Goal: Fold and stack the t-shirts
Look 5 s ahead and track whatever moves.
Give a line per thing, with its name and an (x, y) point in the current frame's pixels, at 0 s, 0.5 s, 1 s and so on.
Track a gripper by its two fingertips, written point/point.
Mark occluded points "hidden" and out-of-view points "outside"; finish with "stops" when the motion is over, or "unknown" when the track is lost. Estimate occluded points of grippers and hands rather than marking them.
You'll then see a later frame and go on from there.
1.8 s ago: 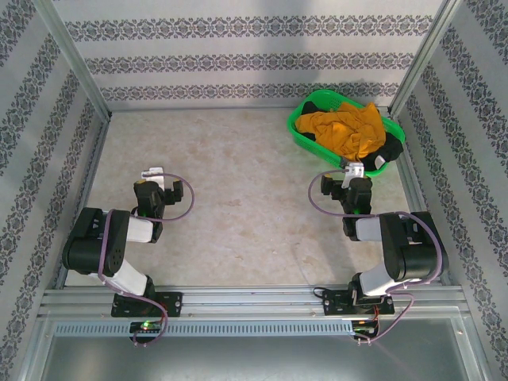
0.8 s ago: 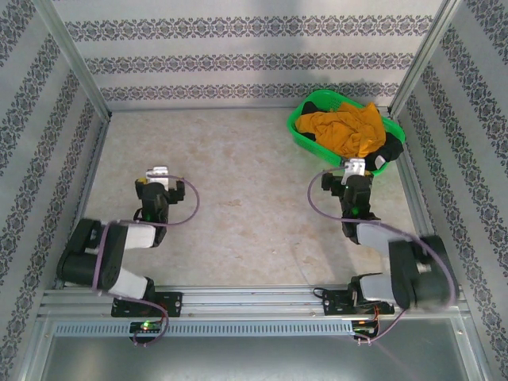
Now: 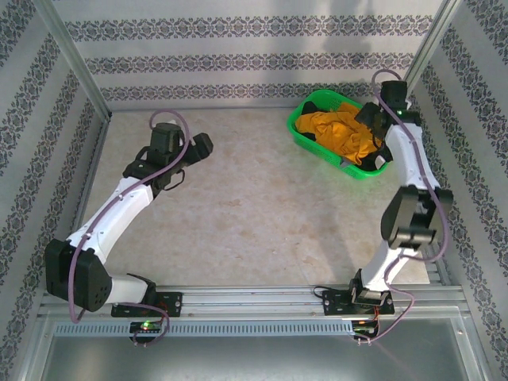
orange t-shirt: (346, 130) (345, 130) (343, 124) (338, 102) (297, 88) (213, 149) (197, 197) (197, 197) (197, 197) (224, 183) (237, 175)
robot's left gripper: (186, 152)/(208, 141) (205, 162)/(224, 155) (207, 163)/(222, 158) (197, 160)/(211, 155) (177, 160)/(192, 153) (147, 176)/(162, 166) (150, 195)/(165, 183) (190, 208)/(205, 195) (189, 209)/(200, 197) (199, 198)/(211, 183) (211, 173)/(223, 158)
robot's right gripper: (363, 118)/(383, 133) (348, 141)/(362, 151) (351, 142)/(352, 143) (360, 65)/(361, 66) (294, 38)/(295, 39) (184, 124)/(191, 123) (228, 164)/(238, 166) (248, 188)/(260, 193) (251, 183)/(252, 183) (296, 146)/(297, 146) (301, 149)/(301, 149)

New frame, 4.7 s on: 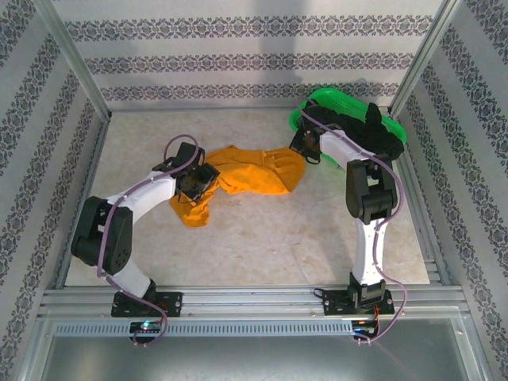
orange t-shirt: (237, 175) (237, 175) (231, 167) (225, 158) (220, 149) (221, 166) (222, 182) (215, 180) (207, 173) (200, 164) (202, 152)
robot's left gripper: (205, 191)/(217, 176) (213, 175)/(224, 163) (213, 165)/(214, 164) (167, 126)/(167, 126) (134, 137)/(134, 137) (153, 155)/(158, 148) (154, 215)/(170, 201) (169, 224)/(184, 212) (170, 195)/(171, 195) (137, 148)/(137, 148) (96, 122)/(96, 122)
robot's right gripper: (298, 149)/(299, 150) (299, 149)/(300, 149) (299, 147)/(299, 148) (313, 98)/(313, 99) (331, 92)/(331, 92) (291, 111)/(296, 114) (271, 184)/(288, 186) (248, 247)/(264, 236) (254, 228)/(254, 228) (264, 149)/(265, 149) (295, 105)/(296, 105)

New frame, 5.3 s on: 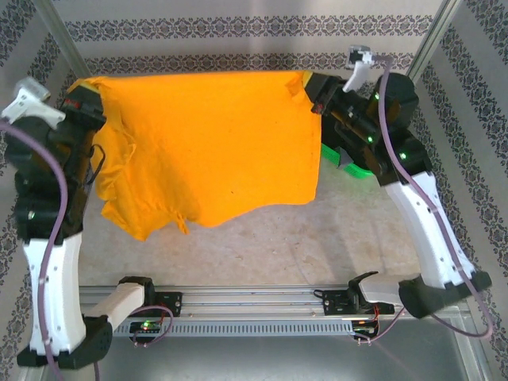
orange t-shirt: (202, 145) (208, 179) (207, 179) (205, 180) (204, 181) (215, 183) (222, 185) (221, 183) (222, 172) (226, 157) (223, 140)
green plastic basket: (348, 132) (348, 132) (348, 132) (348, 132) (348, 132) (348, 132) (348, 132) (348, 132) (351, 130) (360, 128) (365, 128)
black t-shirt: (353, 135) (353, 135) (353, 135) (353, 135) (353, 135) (353, 135) (353, 135) (353, 135) (357, 134) (366, 131) (370, 131)
robot's left gripper: (90, 86)/(91, 86) (138, 113)/(149, 98) (153, 157)/(164, 144) (164, 194)/(176, 182) (165, 196)/(176, 183) (152, 229)/(164, 217) (145, 240)/(157, 227) (151, 233)/(151, 233) (153, 194)/(153, 194) (163, 172)/(163, 172) (149, 128)/(150, 128)
robot's right gripper: (305, 76)/(306, 76) (264, 98)/(275, 103) (268, 173)/(280, 174) (275, 225)/(288, 221) (287, 214)/(288, 214) (316, 202)/(317, 202) (313, 201)/(314, 201) (312, 200)/(312, 200) (298, 153)/(299, 153) (320, 139)/(321, 139) (311, 108)/(311, 108)

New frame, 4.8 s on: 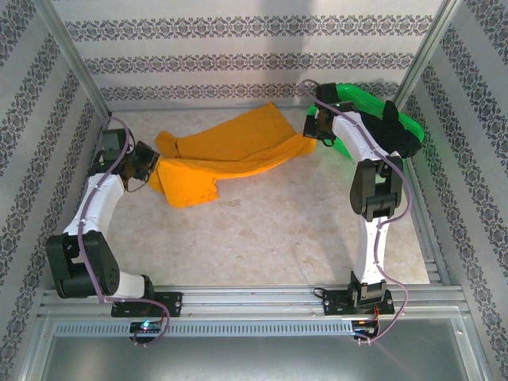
orange t-shirt: (227, 152) (216, 122) (234, 132) (223, 133) (190, 71) (204, 116) (217, 160) (216, 162) (215, 164) (214, 165) (213, 167)
robot's left gripper: (159, 156)/(159, 156) (132, 110)/(132, 110) (93, 105)/(93, 105) (117, 88)/(117, 88) (79, 70)/(79, 70) (140, 201)/(146, 184) (167, 241)/(176, 226) (184, 249)/(191, 239) (180, 239)/(180, 239) (161, 246)/(161, 246) (157, 246)/(157, 246)
robot's right gripper: (312, 134)/(313, 134) (322, 74)/(322, 74) (350, 70)/(350, 70) (306, 48)/(307, 49) (323, 55)/(323, 56) (311, 168)/(322, 176) (306, 178)/(319, 184) (307, 185)/(319, 191) (312, 191)/(322, 196) (310, 194)/(320, 199) (310, 199)/(318, 202)

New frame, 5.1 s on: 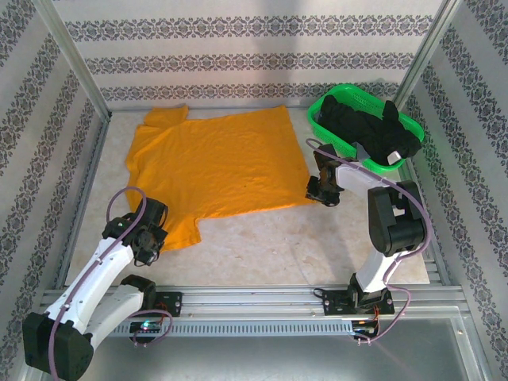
orange t-shirt: (213, 167) (216, 175) (219, 183) (221, 190) (220, 183) (218, 176) stops
robot's left gripper: (156, 246)/(156, 246) (154, 244)/(154, 244) (145, 253)/(145, 253) (148, 241)/(148, 241) (147, 197)/(147, 197) (150, 177)/(150, 177) (146, 176)/(146, 175) (146, 175)/(146, 175) (139, 193)/(149, 180) (146, 215)/(149, 210) (147, 221)/(150, 215)
robot's right gripper: (310, 199)/(317, 202) (310, 202)/(311, 202) (317, 211)/(317, 211) (317, 229)/(318, 229) (309, 190)/(310, 190) (306, 180)/(307, 180) (307, 179)/(308, 180) (305, 176)/(306, 176) (308, 177)/(320, 184) (300, 191)/(305, 192) (303, 198)/(307, 200)

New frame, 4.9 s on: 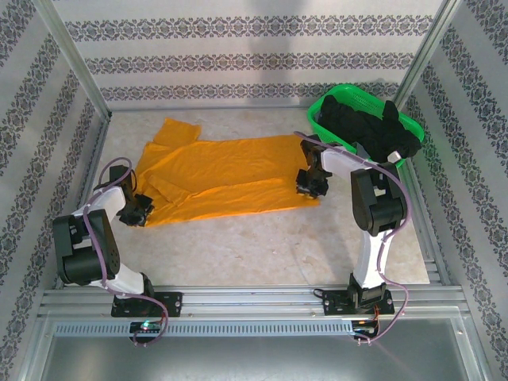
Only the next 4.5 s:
orange t-shirt: (219, 175) (227, 188) stops
robot's left gripper: (148, 218)/(151, 212) (137, 247)/(140, 241) (164, 206)/(171, 195) (183, 215)/(189, 206) (186, 207)/(187, 207) (199, 184)/(199, 184) (205, 182)/(206, 182) (210, 182)/(210, 182) (193, 181)/(204, 178) (165, 203)/(169, 199)
robot's right gripper: (302, 196)/(306, 197) (310, 225)/(315, 226) (300, 203)/(311, 207) (287, 185)/(297, 191) (287, 186)/(296, 191) (290, 184)/(298, 190) (290, 186)/(298, 191) (290, 187)/(298, 192) (294, 198)/(302, 203) (300, 215)/(308, 220)

